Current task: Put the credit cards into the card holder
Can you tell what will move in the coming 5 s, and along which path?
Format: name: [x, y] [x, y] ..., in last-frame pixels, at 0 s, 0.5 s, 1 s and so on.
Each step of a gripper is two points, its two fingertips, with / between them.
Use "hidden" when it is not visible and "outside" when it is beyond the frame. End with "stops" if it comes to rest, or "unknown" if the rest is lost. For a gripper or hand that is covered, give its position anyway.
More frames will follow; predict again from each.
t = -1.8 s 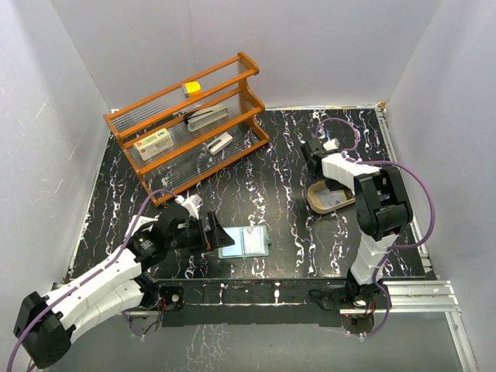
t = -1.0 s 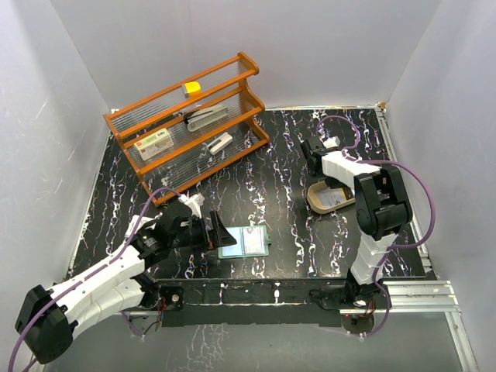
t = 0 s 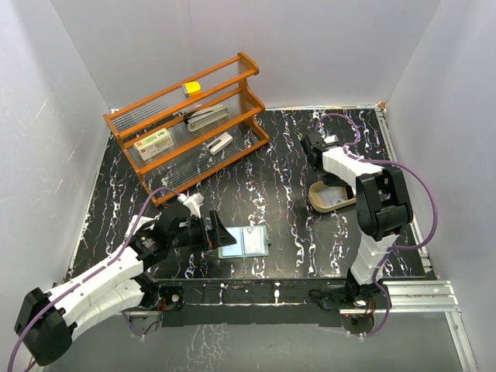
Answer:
black credit card: hidden hidden hidden [257, 222] [250, 235] [249, 240] [249, 244] [248, 243] [246, 241] stops
robot's left gripper: [216, 246]/[236, 240] [214, 248]/[232, 243] [221, 244]/[222, 244] [220, 245]/[221, 245] [221, 247]/[221, 246] [220, 249]/[221, 249] [220, 249]/[221, 249] stops
robot's right gripper: [345, 185]/[347, 185] [331, 183]/[333, 182] [298, 190]/[300, 190] [264, 219]/[265, 219] [253, 234]/[254, 234] [253, 240]/[255, 240] [254, 242]/[256, 242] [253, 241]/[255, 241] [252, 239]/[254, 239] [251, 237]/[252, 237] [248, 236]/[251, 237]

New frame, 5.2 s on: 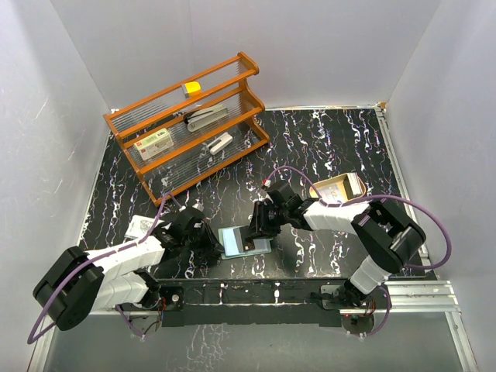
black credit card: [244, 239] [240, 240] [236, 241] stops
robot's left gripper: [224, 250]/[225, 250] [224, 250]/[225, 250] [224, 250]/[225, 250] [224, 250]/[225, 250] [217, 252]/[225, 248] [214, 243]/[228, 236] [207, 243]/[229, 234] stops
robot's right gripper: [247, 235]/[253, 236] [244, 236]/[252, 237] [236, 239]/[244, 240] [235, 240]/[242, 240] [242, 227]/[251, 225] [277, 189]/[288, 186] [330, 168]/[343, 165] [343, 178]/[355, 175] [349, 179]/[360, 176] stops

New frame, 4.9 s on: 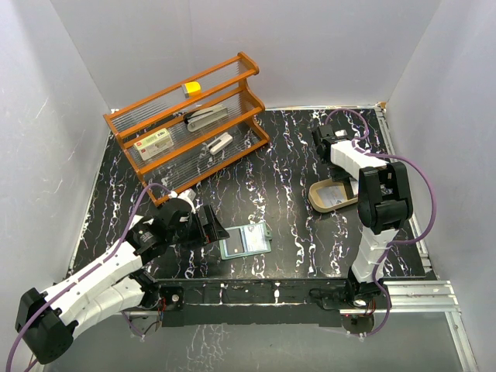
black credit card: hidden hidden hidden hidden hidden hidden [278, 195] [255, 208] [253, 212] stops
black credit card: hidden hidden hidden hidden hidden hidden [278, 195] [256, 208] [254, 213] stops
robot's left gripper: [206, 243]/[228, 235] [206, 243]/[228, 235] [206, 243]/[228, 235] [206, 243]/[228, 235] [206, 243]/[229, 235] [207, 245]/[229, 235] [225, 229]/[237, 222] [243, 214]/[250, 209] [253, 209]/[253, 208] [253, 211]/[254, 211] [248, 214]/[250, 213]
robot's right gripper: [349, 181]/[358, 179] [349, 181]/[356, 179] [350, 180]/[356, 178] [351, 178]/[354, 177] [341, 174]/[342, 173] [321, 175]/[322, 174] [275, 189]/[276, 189] [258, 196]/[258, 196] [257, 204]/[259, 205] [254, 210]/[257, 213] [253, 212]/[254, 214]

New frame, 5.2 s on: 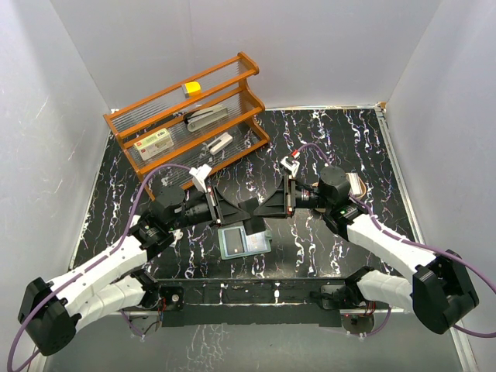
robot's left gripper: [248, 214]/[249, 214] [247, 215]/[248, 215] [247, 217]/[249, 214] [249, 212]/[249, 211] [248, 216]/[248, 216] [247, 219]/[249, 218] [248, 220]/[249, 216] [248, 222]/[248, 222] [249, 225]/[251, 223] [251, 220]/[252, 216] [242, 219]/[247, 215]
robot's right gripper: [253, 212]/[254, 214] [253, 212]/[254, 213] [255, 212]/[255, 212] [255, 208]/[255, 208] [254, 213]/[254, 214] [257, 217]/[257, 217] [256, 211]/[256, 211] [256, 218]/[256, 219] [256, 212]/[256, 213] [255, 198]/[255, 199] [255, 206]/[255, 206]

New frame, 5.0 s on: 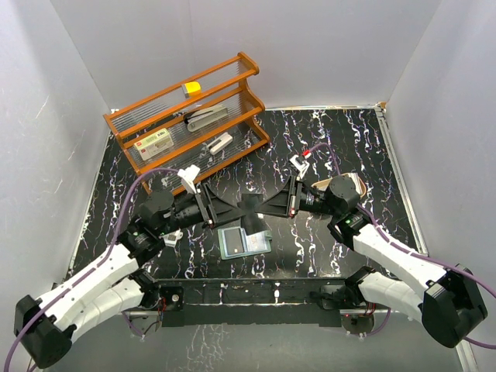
black credit card: [252, 212] [253, 215] [251, 214] [247, 207] [247, 211] [247, 215] [245, 217] [242, 216] [229, 219] [227, 241] [234, 246]
black credit card: [253, 217] [253, 221] [253, 220] [253, 216] [253, 220] [253, 225] [254, 230] [255, 233] [257, 238] [263, 239] [268, 236]
robot's left gripper: [239, 216]/[245, 211] [240, 212]/[245, 207] [244, 210]/[247, 207] [246, 210]/[247, 208] [245, 215]/[245, 215] [240, 214]/[242, 211] [241, 210]/[241, 210] [236, 209]/[236, 209] [222, 207]/[222, 207] [221, 235]/[222, 235] [231, 239]/[231, 239]
robot's right gripper: [255, 208]/[255, 208] [255, 212]/[255, 212] [254, 210]/[254, 211] [249, 204]/[249, 204] [250, 220]/[250, 221] [252, 224]/[252, 224] [254, 226]/[254, 226] [255, 230]/[255, 231] [258, 238]/[258, 238] [262, 237]/[263, 237] [268, 235]/[270, 235]

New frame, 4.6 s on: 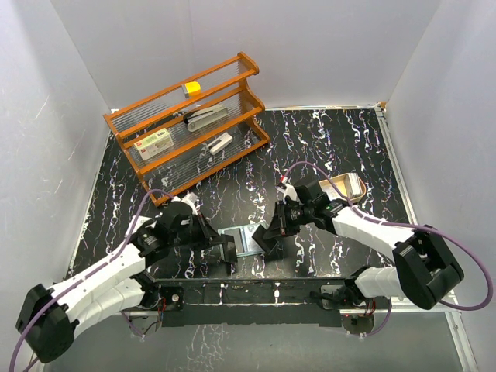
black credit card: [228, 249] [236, 246] [240, 242] [242, 244] [242, 246] [242, 246] [243, 243] [243, 240] stops
black credit card: [265, 239] [270, 235] [271, 235] [271, 235] [271, 236] [271, 237] [272, 238] [272, 239] [273, 236] [275, 234] [278, 233]
robot's left gripper: [224, 240]/[224, 239] [232, 238]/[232, 237] [233, 234]/[234, 234] [236, 236]/[237, 235] [236, 239]/[236, 238] [236, 239]/[236, 239] [237, 236]/[237, 236] [237, 233]/[237, 233] [239, 232]/[240, 232] [236, 229]/[243, 223] [234, 232]/[243, 225]
robot's right gripper: [264, 237]/[265, 237] [268, 232]/[270, 232] [269, 232]/[270, 232] [269, 233]/[271, 233] [270, 235]/[271, 235] [270, 235]/[271, 235] [271, 236]/[272, 236] [272, 238]/[273, 238] [273, 240]/[274, 240] [272, 232]/[273, 232] [278, 228]/[279, 228]

